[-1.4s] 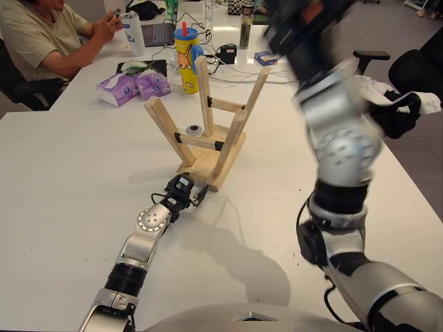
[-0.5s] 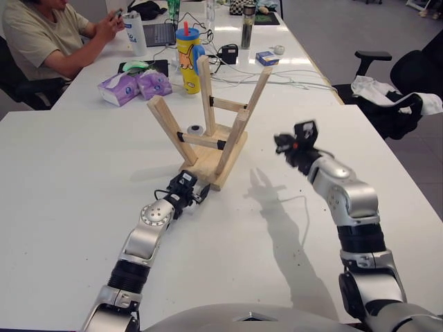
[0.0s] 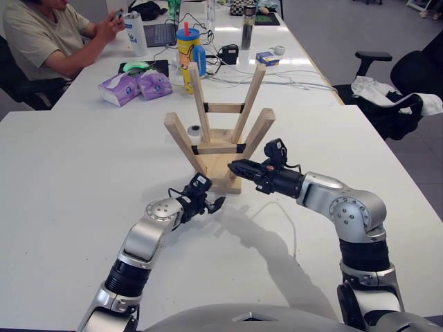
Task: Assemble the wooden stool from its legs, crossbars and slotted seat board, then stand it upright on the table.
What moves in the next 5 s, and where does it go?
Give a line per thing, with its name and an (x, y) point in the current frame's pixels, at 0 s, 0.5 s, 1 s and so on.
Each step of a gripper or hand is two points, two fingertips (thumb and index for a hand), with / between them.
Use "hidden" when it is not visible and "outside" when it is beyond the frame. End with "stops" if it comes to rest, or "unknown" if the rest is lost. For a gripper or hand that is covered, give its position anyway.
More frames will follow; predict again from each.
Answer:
wooden stool: (219, 136) (217, 136) (215, 137) (215, 140) (221, 152) (228, 164) (229, 167) (231, 169) (233, 162) (236, 153) (249, 159)
left gripper: (204, 183)/(226, 197) (180, 166)/(206, 177) (156, 149)/(187, 157) (138, 141)/(172, 145) (145, 162)/(176, 169) (152, 184)/(180, 192) (141, 203)/(167, 211) (158, 209)/(180, 223) (186, 190)/(207, 208) (197, 179)/(217, 198) (221, 190)/(242, 208)
right gripper: (228, 165)/(232, 162) (234, 157)/(238, 154) (240, 150)/(244, 146) (241, 146)/(245, 142) (219, 158)/(221, 154) (197, 171)/(198, 167) (255, 193)/(259, 191) (280, 196)/(282, 193) (269, 174)/(272, 171) (272, 145)/(275, 142) (295, 167)/(298, 159)

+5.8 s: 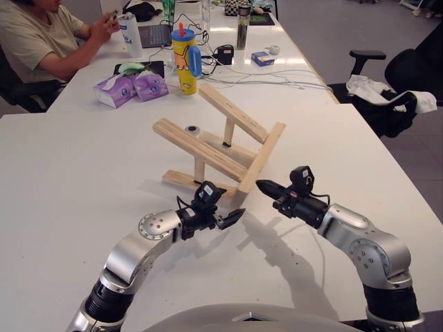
wooden stool: (224, 149) (219, 146) (220, 135) (223, 123) (200, 108) (182, 108) (178, 110) (178, 110) (178, 110) (152, 98) (132, 88)
left gripper: (226, 190)/(246, 209) (221, 191)/(242, 208) (222, 164)/(238, 177) (224, 128)/(234, 135) (176, 91)/(185, 85) (150, 94)/(154, 83) (145, 98)/(146, 74) (169, 122)/(172, 98) (214, 164)/(228, 163) (153, 133)/(166, 136) (110, 114)/(119, 115)
right gripper: (255, 183)/(259, 180) (240, 185)/(244, 182) (257, 172)/(260, 170) (286, 155)/(289, 152) (293, 148)/(297, 146) (282, 149)/(285, 146) (276, 157)/(279, 155) (274, 164)/(276, 162) (272, 167)/(274, 164) (262, 159)/(265, 157) (258, 145)/(262, 143)

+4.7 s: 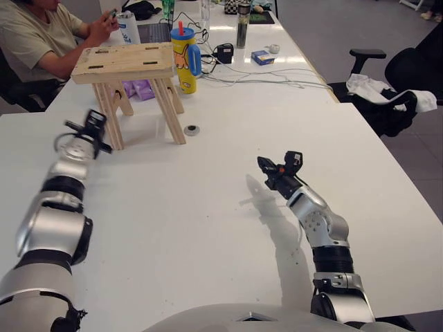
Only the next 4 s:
left gripper: (95, 113)/(106, 116) (124, 114)/(131, 114) (153, 116)/(158, 115) (178, 121)/(184, 120) (191, 127)/(196, 126) (194, 128)/(198, 127) (195, 128)/(200, 127) (193, 128)/(198, 128) (192, 128)/(197, 128)
right gripper: (257, 158)/(260, 156) (259, 133)/(263, 132) (255, 122)/(258, 120) (240, 130)/(243, 129) (231, 136)/(234, 135) (229, 136)/(232, 134) (229, 136)/(233, 134) (233, 137)/(238, 135) (235, 137)/(241, 136)
human hand on the left: (109, 11)/(116, 17) (111, 11)/(118, 16) (112, 11)/(119, 16) (114, 16)/(120, 20) (115, 25)/(121, 29) (115, 29)/(121, 34) (102, 46)/(109, 49) (95, 53)/(103, 55) (95, 53)/(103, 55)
human hand on the right: (114, 15)/(120, 20) (116, 15)/(122, 20) (118, 15)/(123, 20) (118, 16)/(124, 20) (119, 20)/(125, 23) (120, 26)/(126, 28) stops

